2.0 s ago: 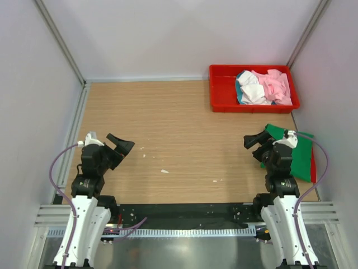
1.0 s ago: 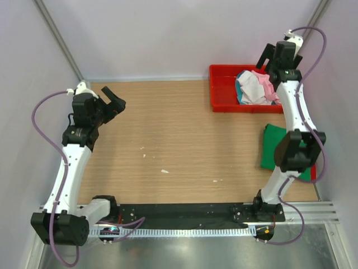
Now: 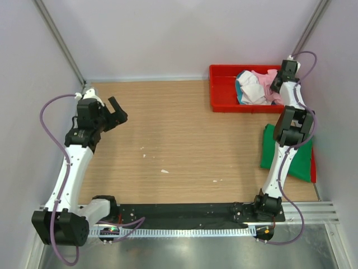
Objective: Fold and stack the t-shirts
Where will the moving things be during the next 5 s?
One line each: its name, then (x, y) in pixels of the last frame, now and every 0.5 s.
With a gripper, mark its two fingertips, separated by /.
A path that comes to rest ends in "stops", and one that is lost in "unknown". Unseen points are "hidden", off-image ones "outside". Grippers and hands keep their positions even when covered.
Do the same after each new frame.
pink t-shirt: (275, 87) (269, 57) (218, 88) (180, 125) (168, 138) (166, 141) (166, 141) (164, 140) (159, 138) (155, 141) (152, 147)
robot's left gripper: (109, 123)/(126, 114) (104, 121)/(122, 112) (101, 119)/(119, 110) (101, 130)/(119, 120) (96, 138)/(113, 125) (117, 163)/(129, 148) (129, 160)/(138, 149) (136, 147)/(136, 147) (117, 116)/(117, 116) (115, 116)/(115, 116) (115, 130)/(115, 130)
robot's right gripper: (275, 89)/(276, 89) (281, 42)/(281, 42) (185, 59)/(185, 59) (143, 153)/(143, 153) (135, 153)/(148, 145) (167, 131)/(184, 128) (171, 139)/(186, 138) (180, 142)/(180, 142) (176, 160)/(176, 160) (175, 181)/(185, 177) (185, 117)/(199, 116)

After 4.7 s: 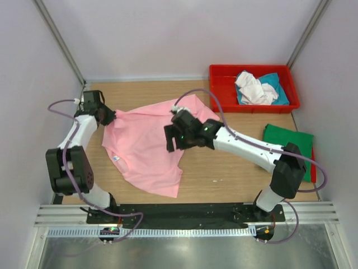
pink t-shirt: (154, 142) (150, 152) (150, 151) (154, 150) (155, 153) (157, 155) (159, 155) stops
robot's left gripper: (115, 118)/(115, 117) (116, 138)/(116, 137) (116, 138)/(116, 138) (118, 125)/(118, 125) (118, 126)/(118, 126) (119, 129)/(119, 129) (119, 136)/(119, 136) (120, 139)/(120, 139) (120, 138)/(120, 138) (119, 138)/(119, 138) (120, 127)/(120, 127)
robot's right gripper: (168, 148)/(183, 144) (180, 119)/(192, 116) (194, 116)/(194, 116) (215, 138)/(215, 138) (218, 159)/(218, 159) (205, 142)/(224, 144) (191, 120)/(209, 121) (195, 122)/(206, 124) (195, 126)/(202, 127) (198, 126)/(198, 126) (208, 138)/(208, 138)

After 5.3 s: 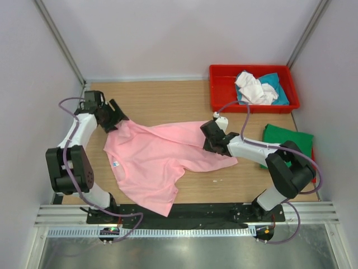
pink t-shirt: (159, 159) (160, 160) (160, 160) (160, 160) (160, 160) (160, 159) (158, 134) (157, 96) (148, 123) (149, 137) (150, 140)
robot's left gripper: (119, 128)/(128, 119) (114, 156)/(122, 139) (119, 156)/(121, 142) (119, 152)/(120, 141) (120, 152)/(121, 147) (118, 144)/(118, 144) (93, 86)/(93, 86) (65, 65)/(65, 65) (21, 96)/(21, 96) (71, 65)/(71, 65) (101, 85)/(101, 85)
robot's right gripper: (208, 146)/(208, 146) (206, 137)/(206, 137) (208, 137)/(208, 137) (208, 133)/(208, 133) (208, 131)/(208, 131) (209, 126)/(209, 126) (217, 84)/(217, 84) (249, 59)/(249, 59) (271, 70)/(271, 70) (225, 82)/(225, 82) (206, 97)/(206, 97)

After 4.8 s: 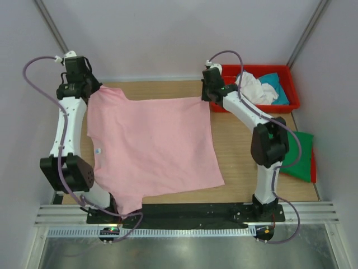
pink t-shirt: (149, 146) (153, 127) (149, 119) (149, 124) (149, 127) stops
robot's left gripper: (95, 85)/(95, 85) (108, 85)/(108, 85) (96, 73)/(96, 73) (100, 86)/(100, 86) (101, 101)/(101, 101) (106, 117)/(106, 117) (102, 121)/(102, 121) (103, 124)/(103, 124) (105, 128)/(105, 128) (98, 133)/(109, 118) (93, 120)/(103, 105)
robot's right gripper: (207, 95)/(207, 95) (208, 84)/(208, 84) (202, 81)/(202, 81) (197, 84)/(197, 84) (200, 94)/(200, 94) (200, 91)/(200, 91) (201, 95)/(201, 95) (202, 98)/(202, 98) (202, 100)/(202, 100) (190, 99)/(202, 99) (188, 82)/(203, 81)

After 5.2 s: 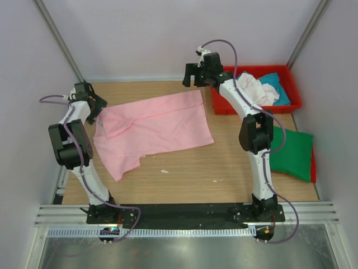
robot's left gripper: (95, 120)/(104, 107) (96, 112)/(99, 107) (100, 121)/(103, 115) (101, 118)/(103, 114) (102, 116)/(102, 116) (100, 124)/(100, 124) (94, 131)/(101, 120) (101, 123)/(110, 111) (119, 133)/(130, 126) (123, 132)/(131, 129) (126, 128)/(126, 128)
robot's right gripper: (182, 83)/(197, 81) (173, 91)/(187, 88) (175, 91)/(190, 88) (175, 91)/(190, 88) (176, 91)/(190, 89) (176, 93)/(191, 91) (177, 99)/(191, 96) (176, 100)/(191, 98) (184, 101)/(200, 99) (193, 113)/(209, 111) (190, 112)/(207, 110)

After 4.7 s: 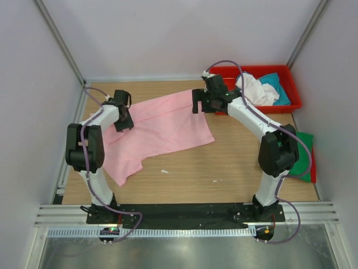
robot's left gripper: (124, 131)/(130, 129) (126, 126)/(126, 126) (129, 123)/(129, 123) (125, 126)/(125, 126) (127, 123)/(127, 123) (125, 123)/(125, 123) (125, 125)/(125, 125) (122, 133)/(130, 128) (122, 137)/(132, 131) (123, 137)/(127, 133) (121, 136)/(122, 135)
robot's right gripper: (193, 111)/(210, 109) (187, 114)/(203, 112) (149, 134)/(164, 129) (132, 139)/(147, 134) (125, 135)/(139, 129) (125, 132)/(135, 128) (133, 132)/(135, 131) (136, 133)/(138, 132) (133, 134)/(137, 132) (126, 126)/(131, 125) (128, 132)/(134, 129)

